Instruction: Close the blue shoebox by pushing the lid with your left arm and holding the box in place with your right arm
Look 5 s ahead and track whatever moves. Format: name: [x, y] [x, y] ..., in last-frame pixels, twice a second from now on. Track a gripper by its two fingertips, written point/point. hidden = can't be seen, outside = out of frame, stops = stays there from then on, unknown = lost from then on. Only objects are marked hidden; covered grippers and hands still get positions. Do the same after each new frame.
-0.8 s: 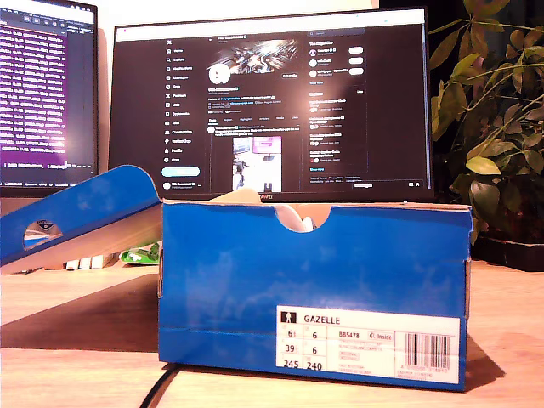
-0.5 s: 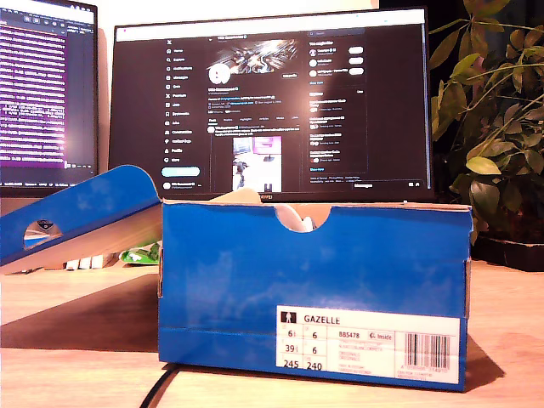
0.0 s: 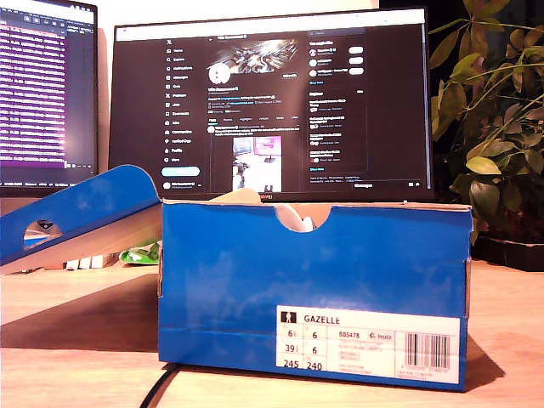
blue shoebox: [314, 291] [314, 291] [314, 291] [314, 291] [314, 291] [314, 291] [305, 290] [299, 289] stops
blue shoebox lid: [70, 223] [70, 223] [70, 223] [70, 223] [70, 223] [70, 199] [139, 137] [208, 100] [275, 134] [311, 197] [308, 224]
left gripper: outside outside outside outside outside outside outside [184, 38]/[186, 29] [245, 19]/[248, 13] [228, 52]/[231, 44] [176, 79]/[178, 67]
right gripper: outside outside outside outside [469, 216]/[476, 224] [434, 224]/[442, 233] [431, 224]/[440, 233] [442, 192]/[450, 200] [438, 113]/[446, 116] [403, 108]/[411, 109] [404, 178]/[411, 183]

